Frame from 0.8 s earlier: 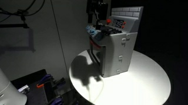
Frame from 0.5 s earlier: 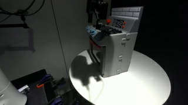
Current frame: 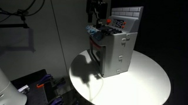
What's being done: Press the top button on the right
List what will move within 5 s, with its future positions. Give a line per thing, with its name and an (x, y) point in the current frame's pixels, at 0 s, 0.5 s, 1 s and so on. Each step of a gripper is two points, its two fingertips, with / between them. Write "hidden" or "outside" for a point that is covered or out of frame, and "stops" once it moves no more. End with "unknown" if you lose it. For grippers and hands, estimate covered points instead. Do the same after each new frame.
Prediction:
black robot gripper: (90, 22)/(99, 23) (95, 19)/(104, 20) (104, 19)/(112, 21) (111, 20)/(119, 22) (117, 21)/(124, 24) (119, 22)/(126, 25) (121, 22)/(127, 24) (123, 23)/(129, 25) stops

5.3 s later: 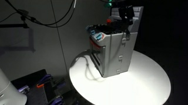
black robot gripper: (124, 22)/(131, 24) (123, 23)/(129, 25) (122, 22)/(128, 24) (122, 23)/(128, 25) (122, 23)/(128, 25) (122, 23)/(128, 26) (123, 24)/(129, 26) (124, 24)/(130, 26) (120, 24)/(127, 25) (114, 24)/(123, 25) (103, 25)/(110, 25)

